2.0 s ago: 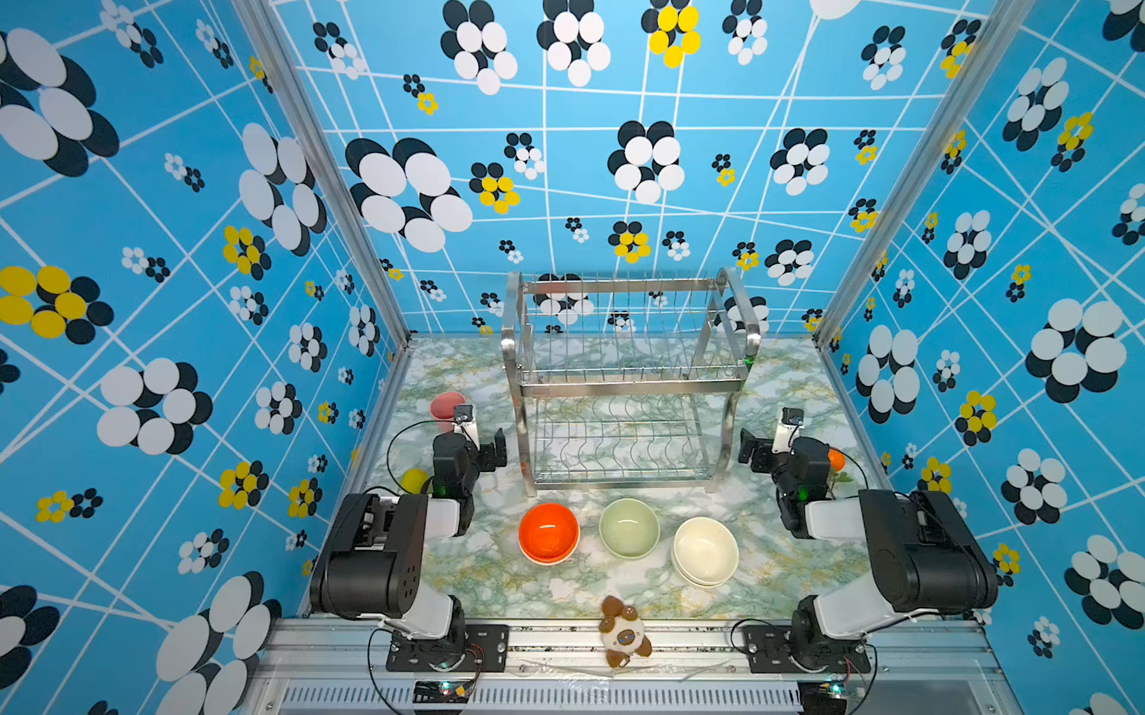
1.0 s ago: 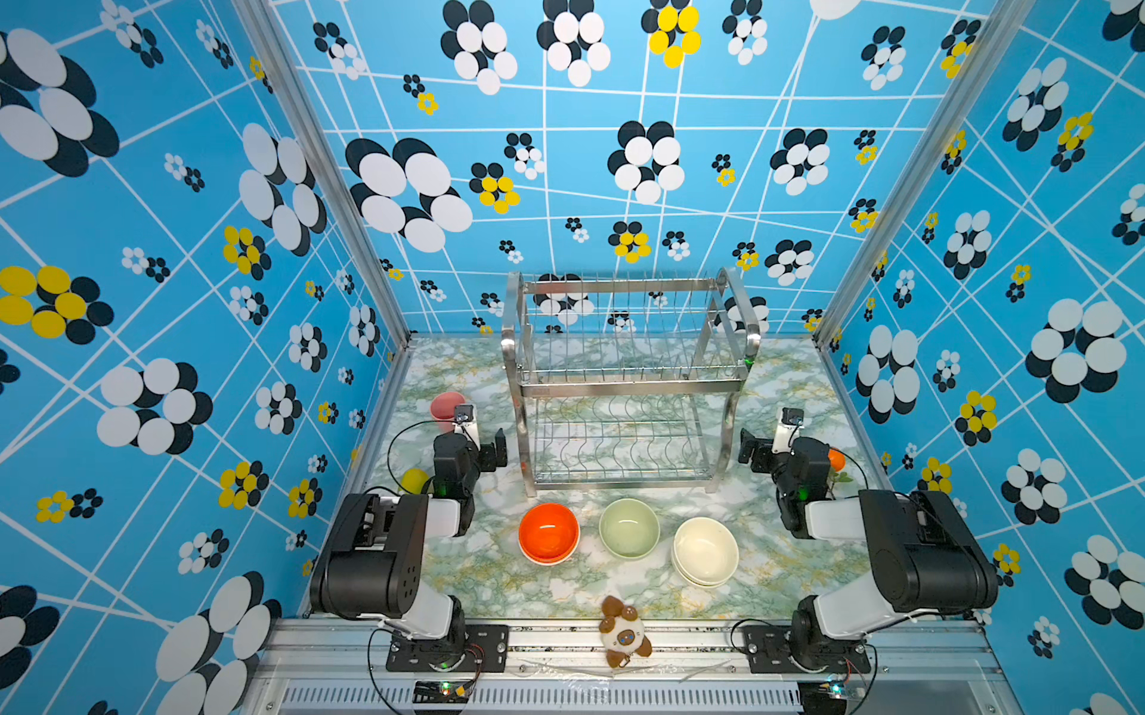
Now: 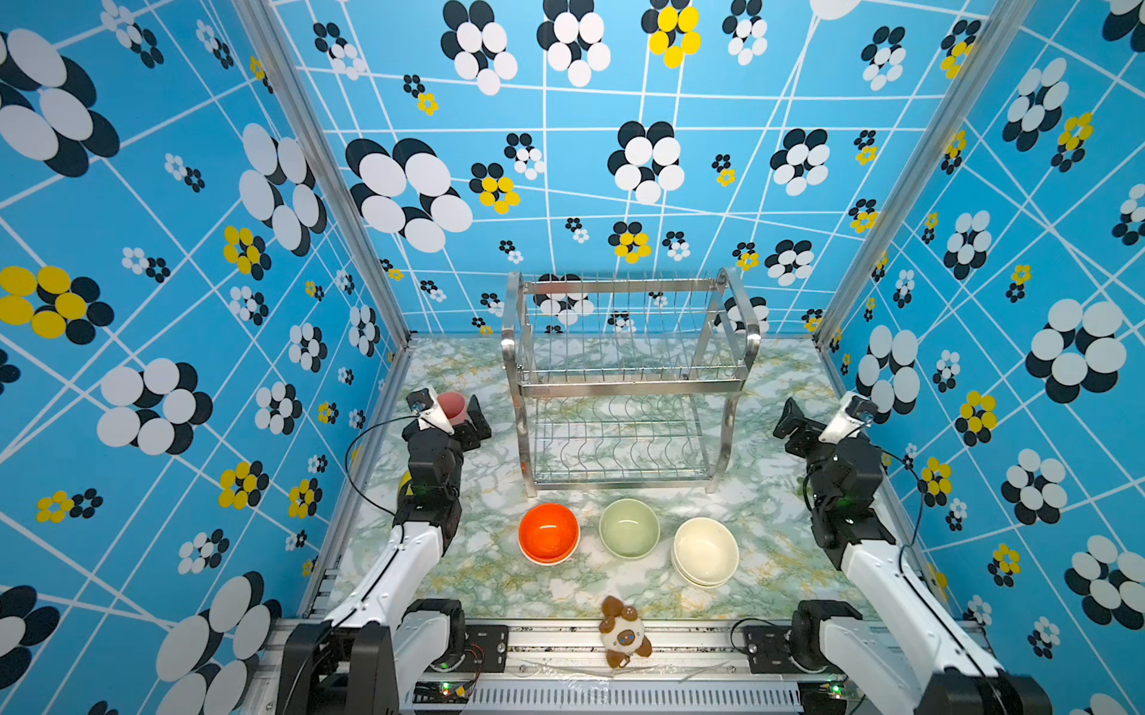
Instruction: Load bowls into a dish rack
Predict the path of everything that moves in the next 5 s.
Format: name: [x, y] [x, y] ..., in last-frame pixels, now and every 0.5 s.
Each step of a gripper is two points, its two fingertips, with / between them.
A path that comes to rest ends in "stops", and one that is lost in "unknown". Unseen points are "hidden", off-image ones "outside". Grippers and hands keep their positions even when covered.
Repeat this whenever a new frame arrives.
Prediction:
cream bowl: [705, 551] [705, 551] [705, 551] [705, 551] [705, 551] [705, 551] [707, 549] [707, 538] [673, 504] [627, 477] [598, 452]
robot's left gripper: [428, 407]/[473, 396] [446, 413]/[483, 400] [453, 416]/[491, 404] [456, 419]/[493, 407] stops
robot's right gripper: [790, 400]/[836, 417] [742, 441]/[783, 448] [696, 497]/[734, 489] [674, 544]/[705, 527] [669, 554]/[693, 541] [671, 562]/[686, 554] [674, 557]/[678, 555] [682, 549]/[685, 548] [658, 511]/[661, 510] [612, 477]/[614, 477] [591, 444]/[591, 444]

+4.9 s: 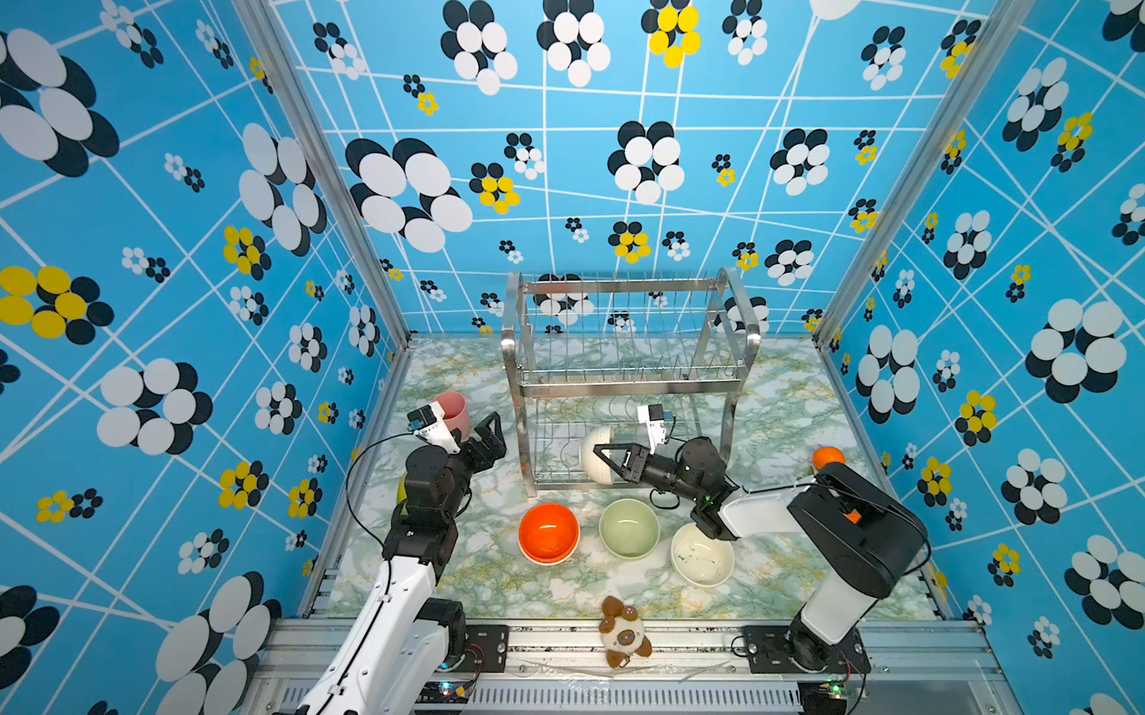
cream bowl: [601, 456] [583, 439] [568, 424] [559, 414] [555, 409] stops
robot's right gripper: [594, 448]/[595, 448] [577, 430]/[577, 430] [567, 415]/[567, 415] [557, 404]/[557, 404] [554, 398]/[554, 398] [553, 393]/[553, 393] [552, 389]/[552, 390] [559, 391]/[559, 391] [562, 391]/[562, 392] stops

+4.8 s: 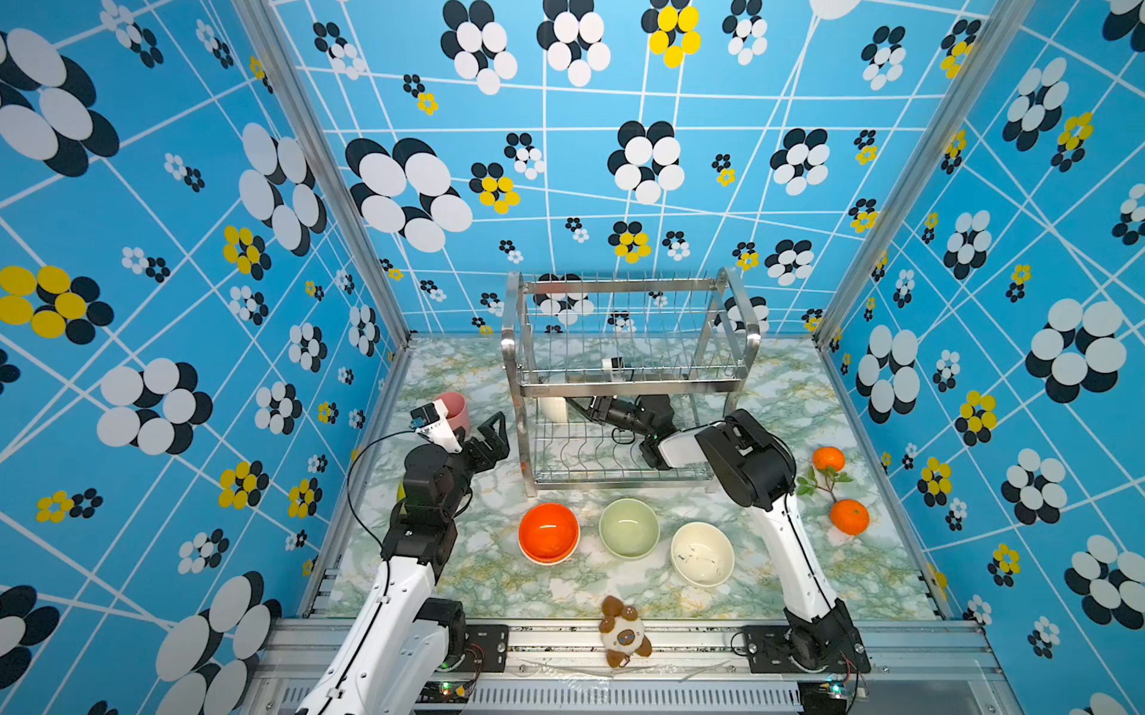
robot's right gripper: [565, 393]/[566, 395] [575, 395]/[578, 398] [585, 395]/[589, 399] [592, 413]/[597, 415] [596, 442]/[605, 440] [619, 475]/[630, 467] [653, 515]/[666, 505] [677, 548]/[694, 539] [672, 568]/[690, 556] [667, 574]/[683, 563] [669, 573]/[677, 568]

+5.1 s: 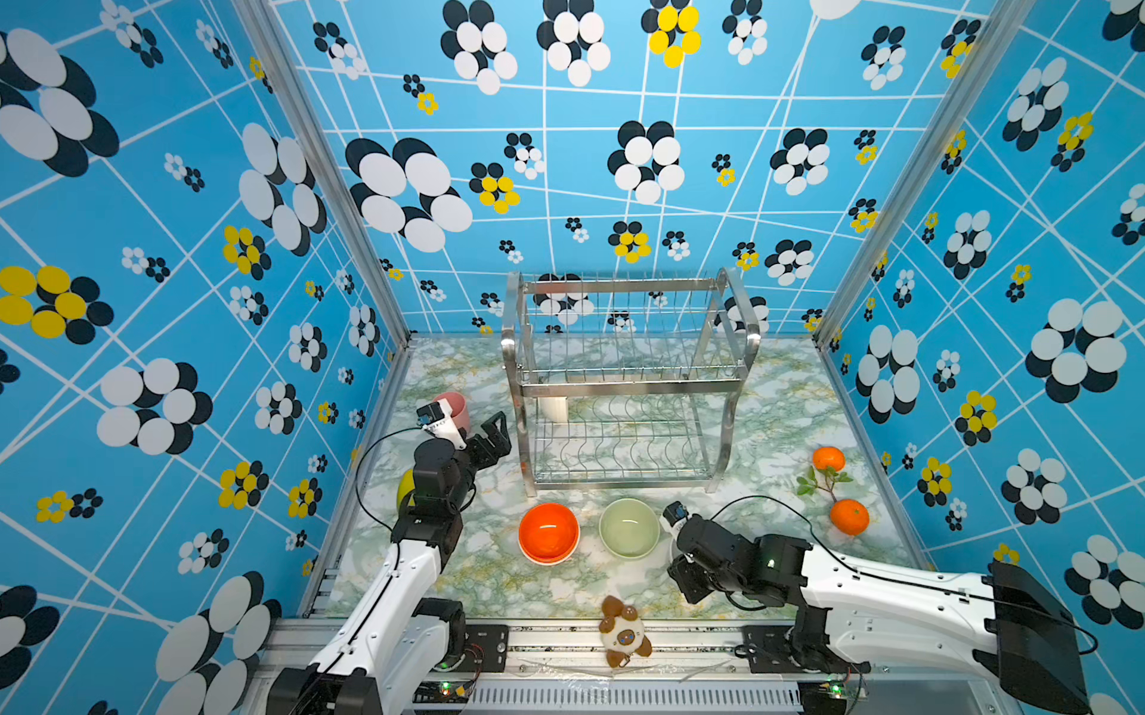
cream bowl: [701, 554] [704, 550] [705, 539] [689, 518] [661, 499] [632, 480] [611, 452] [598, 433] [591, 423] [589, 416] [585, 408]
robot's right gripper: [670, 573]/[676, 568] [673, 563]/[676, 561] [676, 556]/[679, 555] [669, 523]/[671, 522] [641, 505]/[642, 505] [615, 482]/[616, 482] [605, 451]/[605, 451] [590, 428]/[591, 428] [591, 415]/[591, 415] [591, 404]/[591, 404] [587, 394]/[587, 394]

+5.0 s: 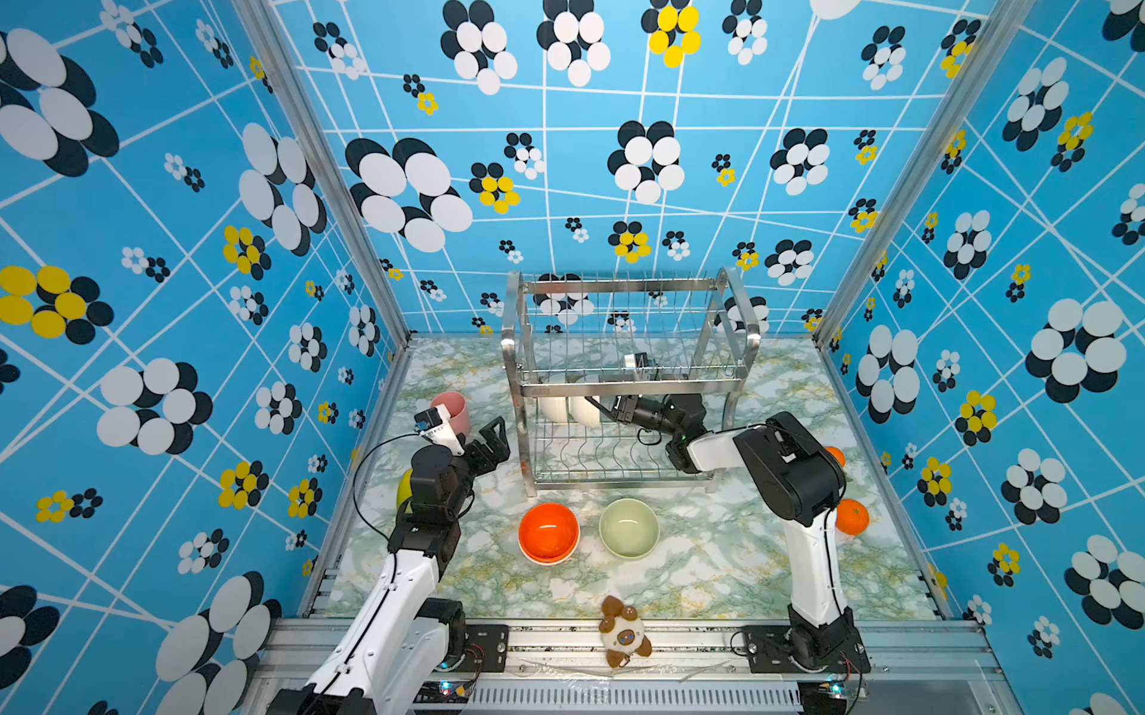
robot's right gripper: [586, 394]/[586, 394] [584, 396]/[584, 396] [583, 391]/[583, 391] [580, 389]/[580, 390] [582, 388]/[582, 388] [587, 391]/[587, 391] [586, 394]/[588, 396] [591, 392]/[593, 394] [599, 394]/[603, 397] [608, 391]/[612, 394] [613, 379]/[616, 382]

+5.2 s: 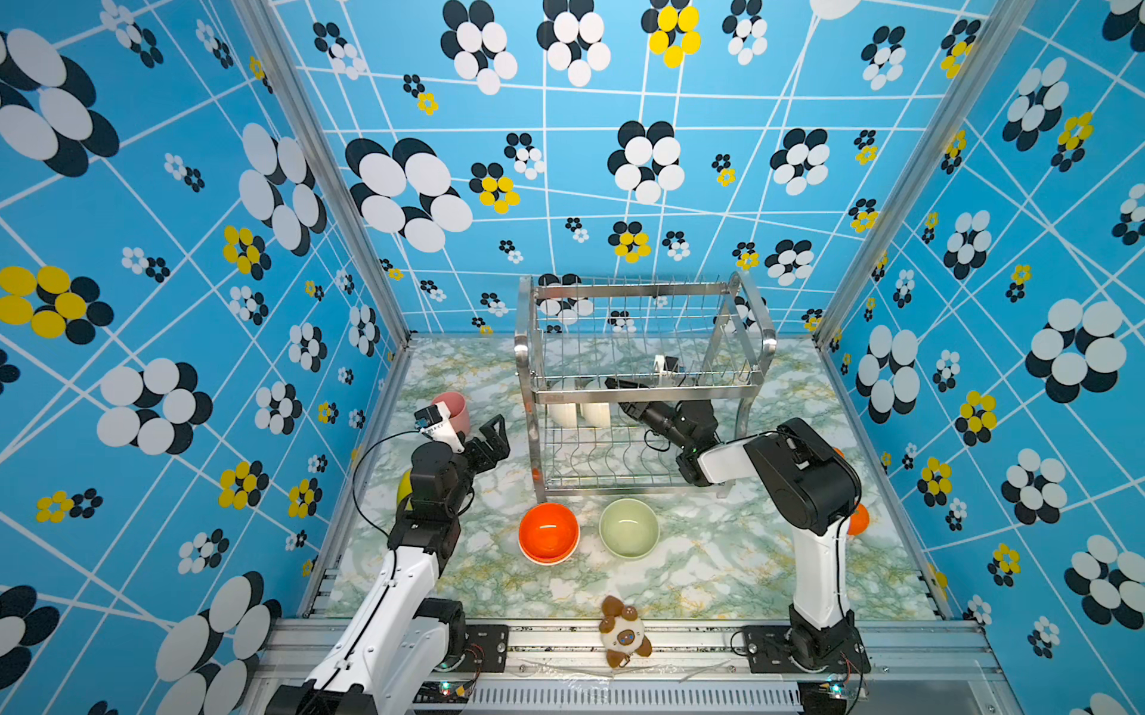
robot's left gripper: [464, 429]/[501, 416] [479, 423]/[511, 416] [509, 429]/[524, 431] [526, 436]/[526, 436] [527, 433]/[527, 433] [533, 438]/[533, 438] [539, 436]/[539, 436] [542, 434]/[542, 434] [542, 430]/[542, 430] [524, 423]/[549, 429] [515, 421]/[545, 429]
robot's right gripper: [607, 380]/[610, 383] [606, 382]/[612, 385] [607, 394]/[616, 396] [619, 408]/[630, 409] [637, 430]/[648, 430] [642, 438]/[653, 438] [635, 460]/[646, 458] [613, 518]/[624, 508] [606, 553]/[617, 537] [602, 557]/[614, 541] [604, 558]/[612, 546]

